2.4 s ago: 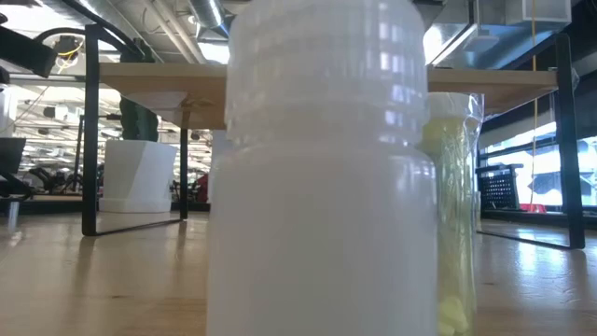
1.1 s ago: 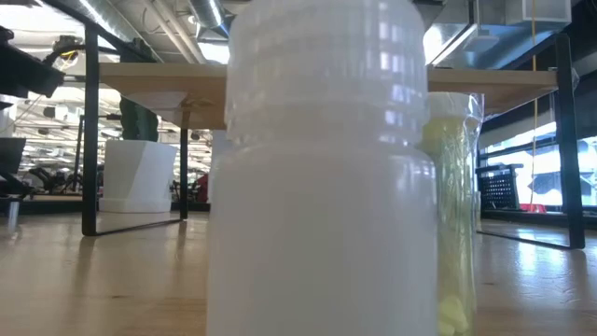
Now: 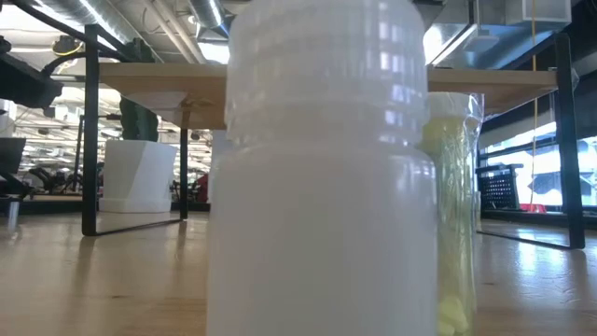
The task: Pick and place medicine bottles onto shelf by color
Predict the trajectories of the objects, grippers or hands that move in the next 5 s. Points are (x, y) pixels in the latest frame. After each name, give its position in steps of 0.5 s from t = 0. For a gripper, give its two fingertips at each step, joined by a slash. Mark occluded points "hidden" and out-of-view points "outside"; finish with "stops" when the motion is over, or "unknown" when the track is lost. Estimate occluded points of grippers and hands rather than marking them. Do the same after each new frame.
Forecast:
green medicine bottle with white cap: hidden hidden hidden hidden hidden hidden hidden (211, 3) (106, 7) (37, 6) (14, 74)

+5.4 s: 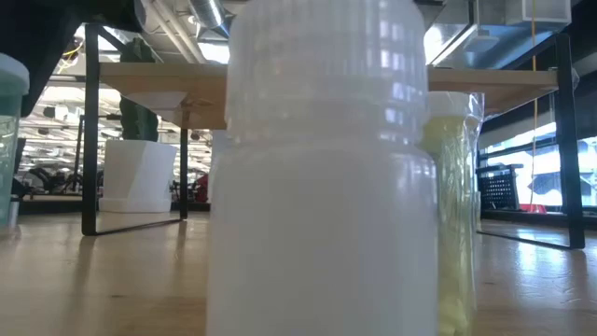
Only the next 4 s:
green medicine bottle with white cap: (2, 142) (13, 149) (14, 161) (13, 160) (13, 160) (7, 164) (1, 174) (0, 183) (0, 187)
left gripper: (0, 93)/(22, 116) (1, 105)/(34, 120) (4, 120)/(35, 124) (3, 122)/(32, 125) (4, 122)/(29, 125) (3, 125)/(19, 128) (0, 130)/(9, 135) (0, 134)/(4, 142) (8, 116)/(1, 122)

